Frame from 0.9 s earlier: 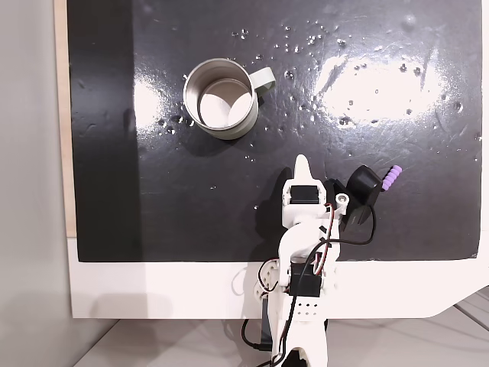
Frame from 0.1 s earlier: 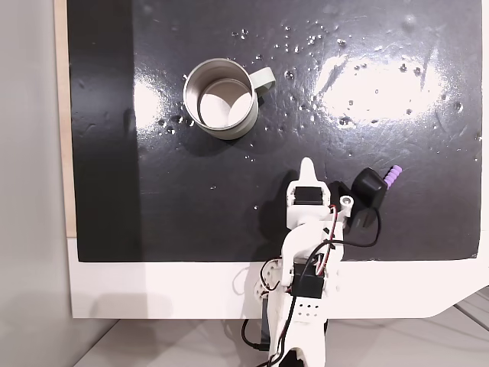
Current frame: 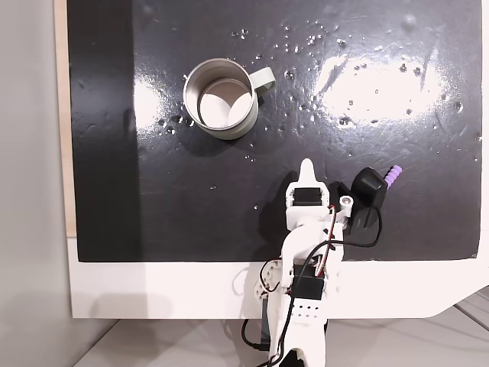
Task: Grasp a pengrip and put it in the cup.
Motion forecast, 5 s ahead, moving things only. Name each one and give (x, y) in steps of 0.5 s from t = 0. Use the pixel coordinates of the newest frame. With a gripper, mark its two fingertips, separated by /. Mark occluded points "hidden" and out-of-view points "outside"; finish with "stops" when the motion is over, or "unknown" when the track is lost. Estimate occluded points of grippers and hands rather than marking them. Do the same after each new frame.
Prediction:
gripper: (312, 162)/(312, 162) (321, 176)/(321, 176) (348, 215)/(348, 215) (395, 232)/(394, 231) (409, 228)/(393, 202) (428, 213)/(409, 189) (426, 188)/(404, 165) (419, 175)/(397, 154) (401, 178)/(381, 161) (400, 175)/(397, 172) (400, 171)/(400, 171)

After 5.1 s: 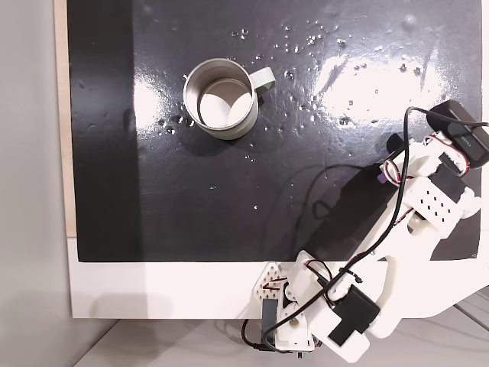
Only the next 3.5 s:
purple ribbed pen grip: (389, 171) hidden hidden (309, 83) (267, 57) hidden hidden hidden
gripper: (401, 167)/(401, 167) (381, 154)/(381, 154) (341, 125)/(341, 125) (328, 83)/(328, 83) (284, 59)/(284, 59) (245, 63)/(245, 63) (219, 80)/(219, 80) (223, 85)/(208, 57)

